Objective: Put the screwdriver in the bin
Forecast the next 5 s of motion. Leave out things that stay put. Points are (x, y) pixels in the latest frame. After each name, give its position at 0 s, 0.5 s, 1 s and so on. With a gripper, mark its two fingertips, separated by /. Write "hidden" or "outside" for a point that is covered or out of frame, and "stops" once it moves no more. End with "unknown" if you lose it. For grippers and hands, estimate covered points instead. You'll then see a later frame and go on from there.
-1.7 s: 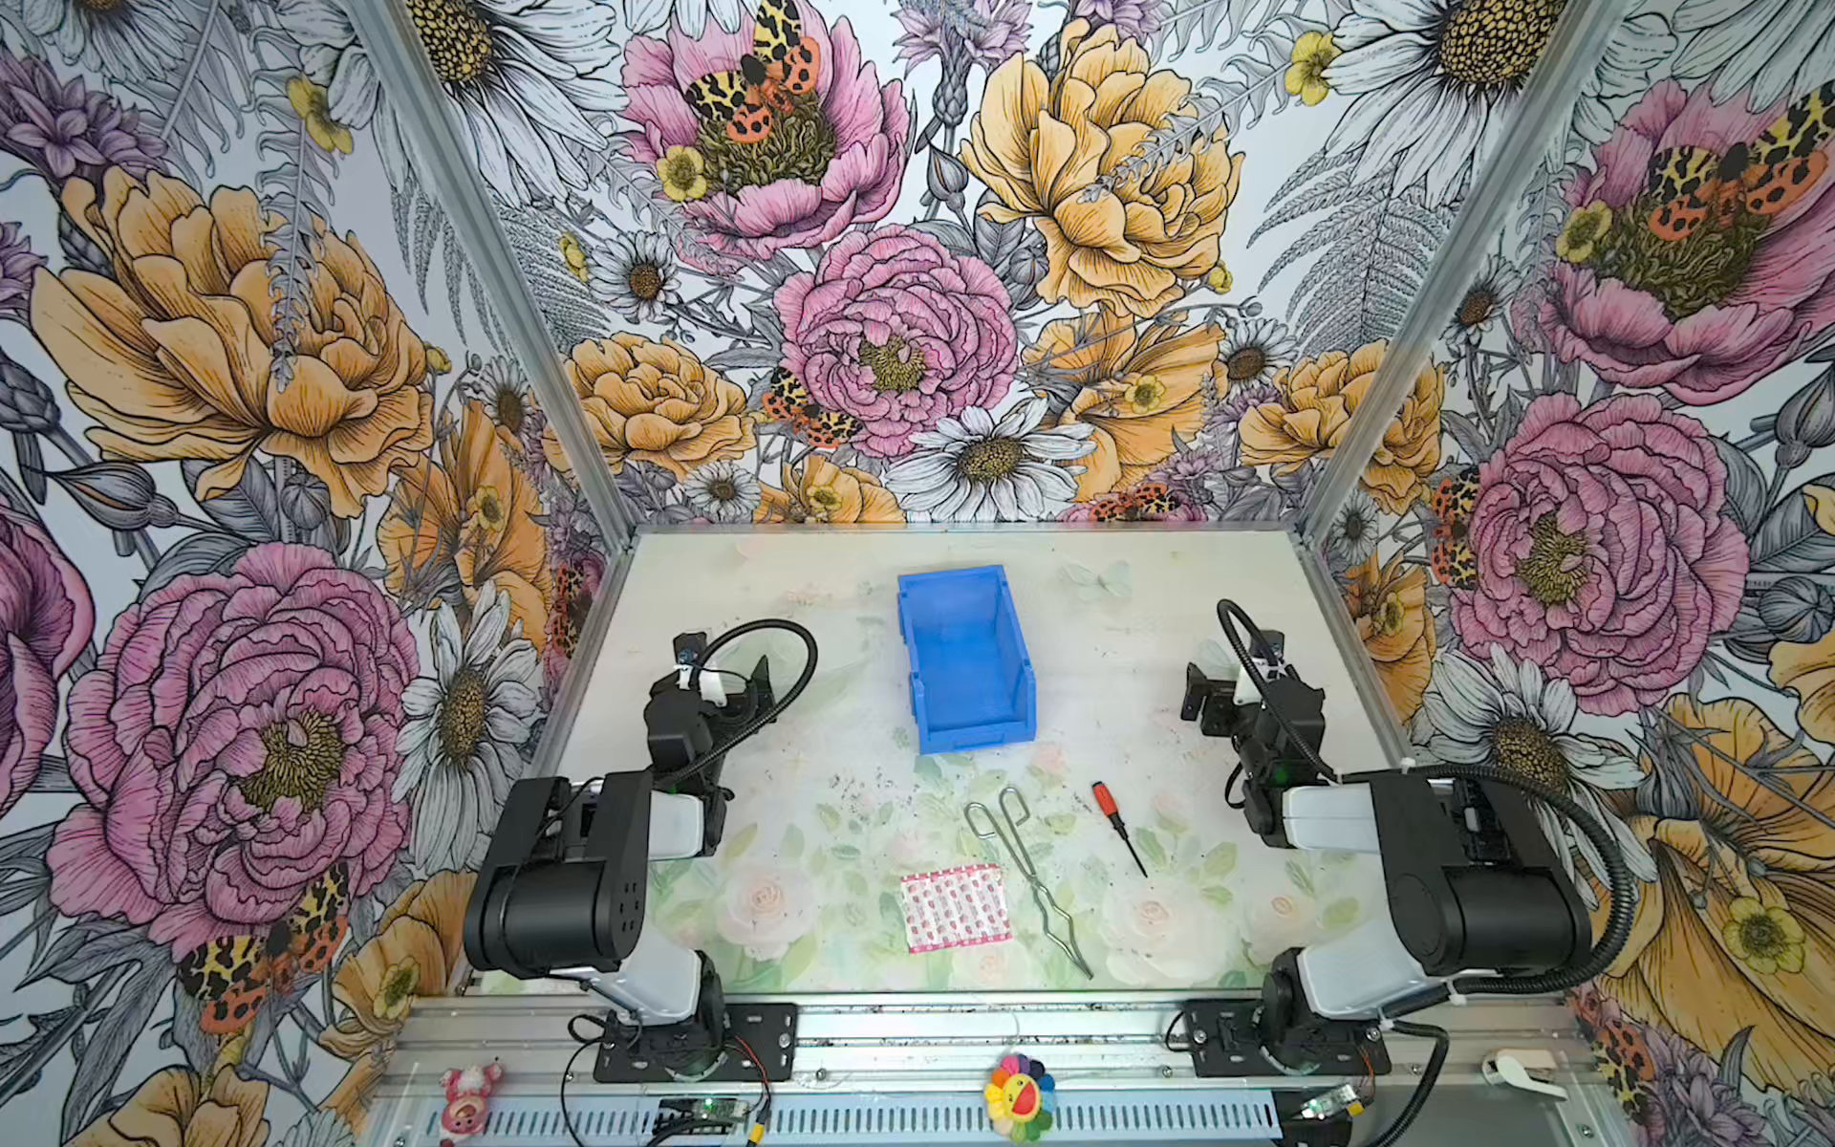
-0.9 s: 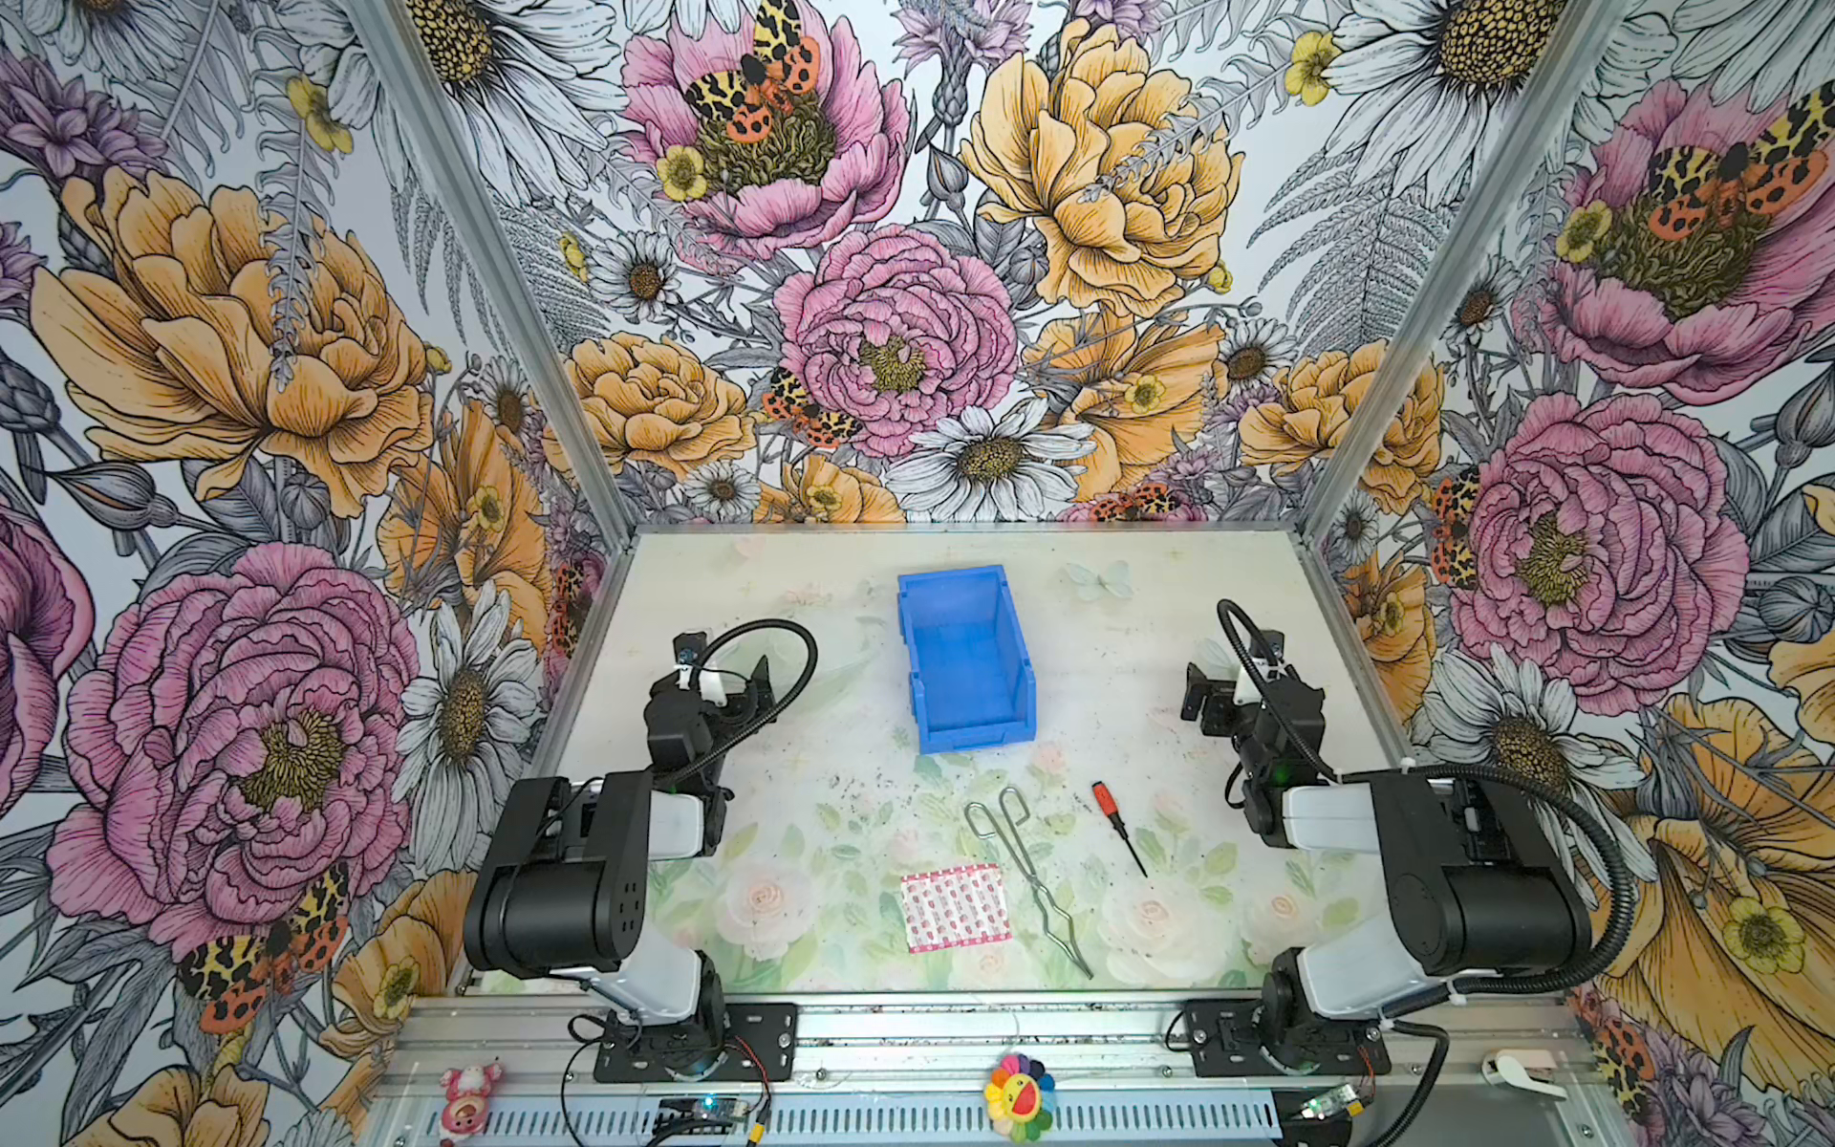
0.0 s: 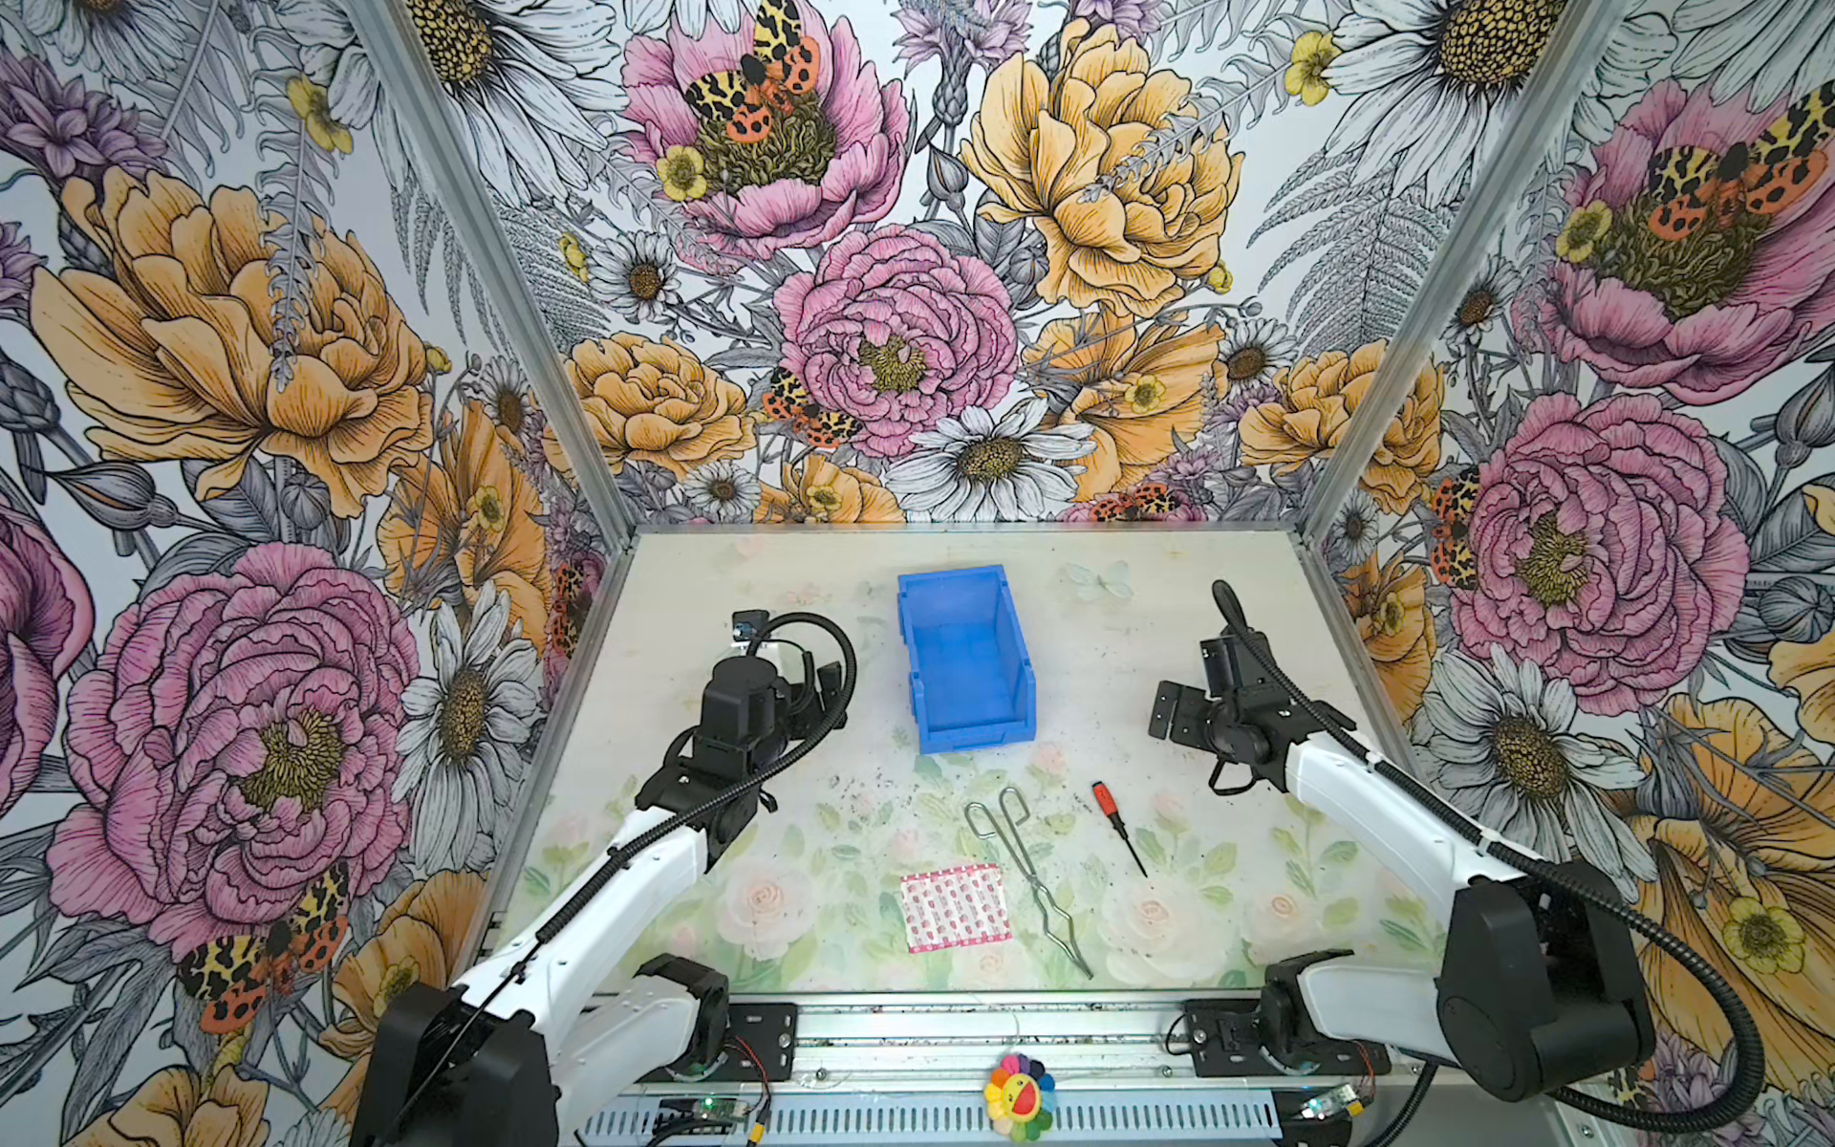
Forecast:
red-handled screwdriver: (1118, 826) (1119, 825) (1120, 824) (1103, 783) (1027, 657) (967, 652) (956, 657) (952, 663) stops
left gripper: (777, 662)/(840, 665) (810, 681)/(869, 691) (842, 700)/(898, 716) (855, 706)/(910, 725) (843, 695)/(900, 708) (829, 688)/(886, 699) (821, 694)/(880, 704) (816, 697)/(876, 706) stops
right gripper: (1158, 697)/(1216, 697) (1136, 741)/(1180, 739) (1114, 785)/(1144, 781) (1087, 767)/(1110, 762) (1015, 643)/(1038, 640) (956, 636)/(978, 633) (943, 642)/(966, 640) (938, 651)/(960, 648) stops

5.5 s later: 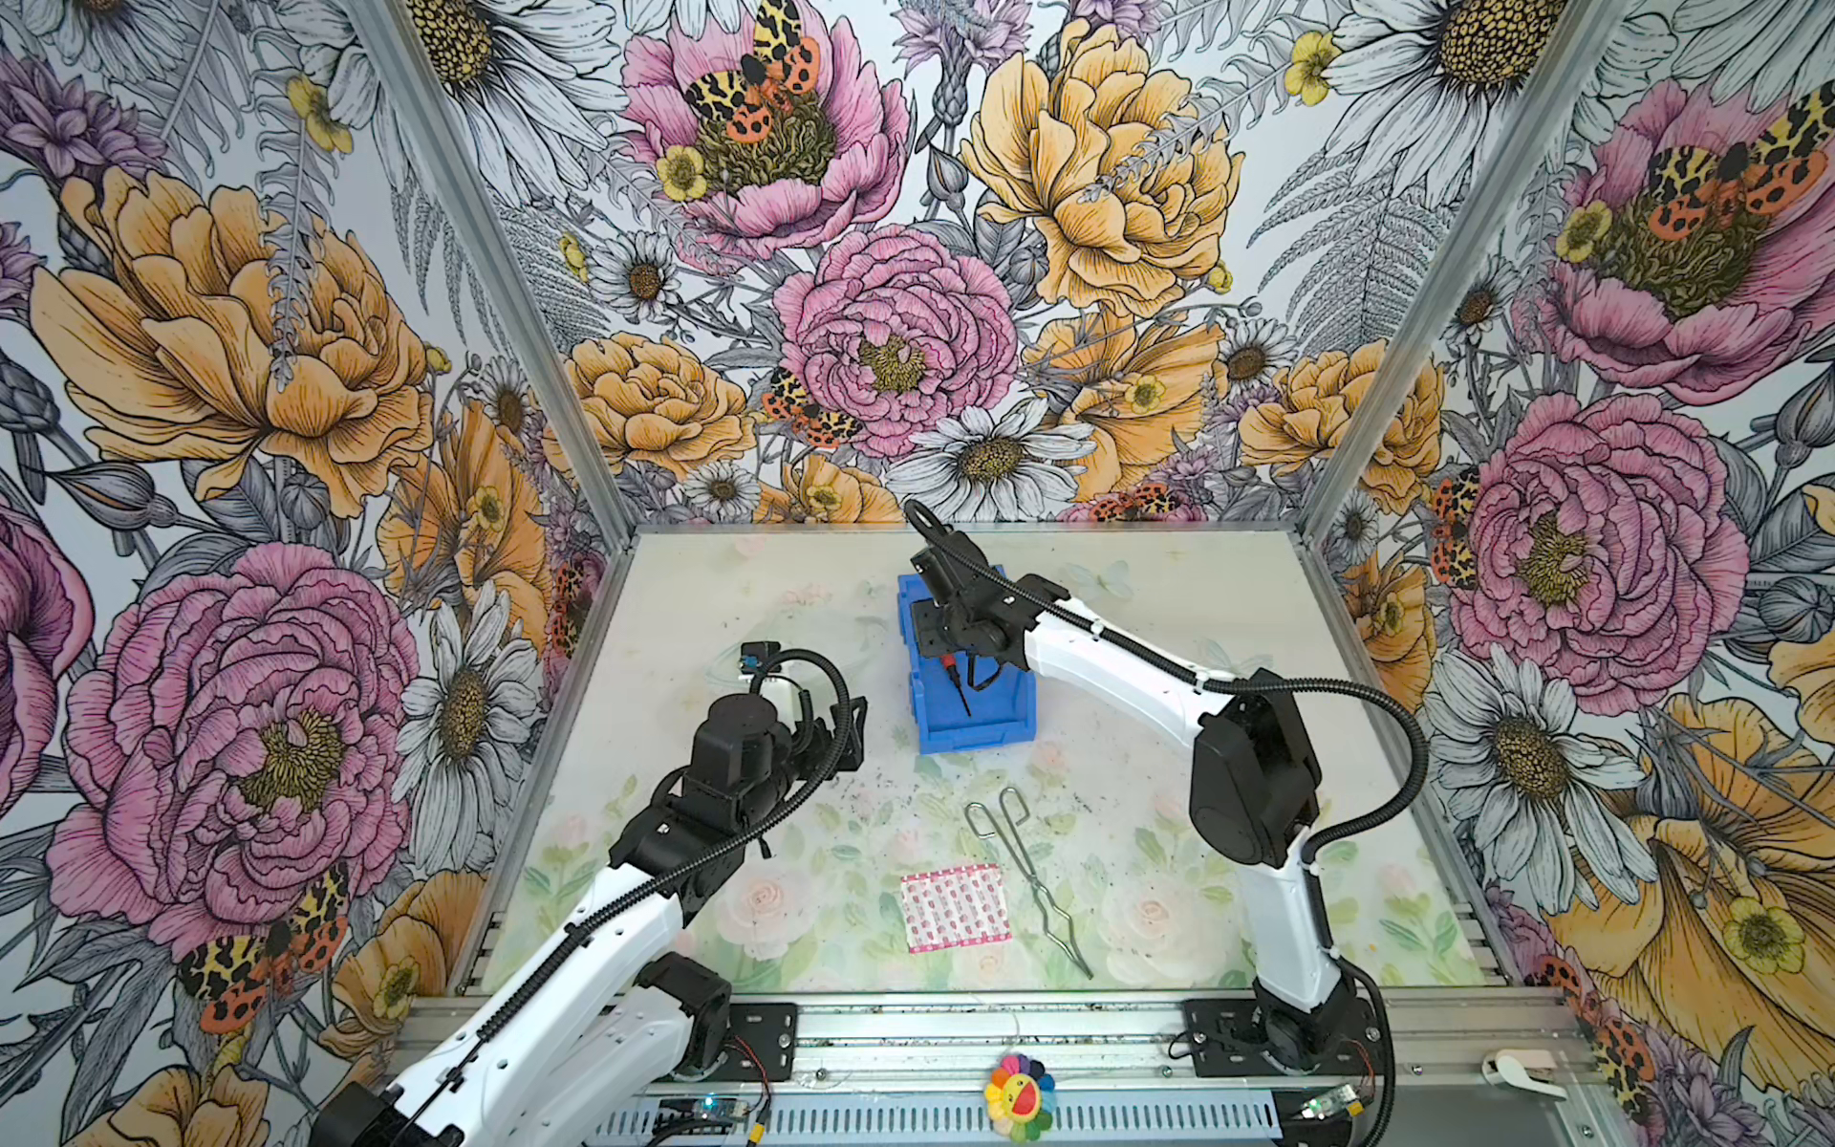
left gripper: (803, 691)/(866, 700) (800, 692)/(861, 700) (785, 699)/(848, 707) (763, 716)/(826, 721) (723, 725)/(789, 727) (678, 729)/(748, 726) (676, 708)/(745, 704) (697, 658)/(766, 655) stops
right gripper: (917, 631)/(969, 622) (923, 636)/(975, 624) (943, 650)/(999, 635) (1032, 671)/(1092, 659) (1170, 686)/(1234, 687) (1212, 712)/(1278, 715) (1207, 702)/(1273, 702) (1197, 664)/(1261, 667) stops

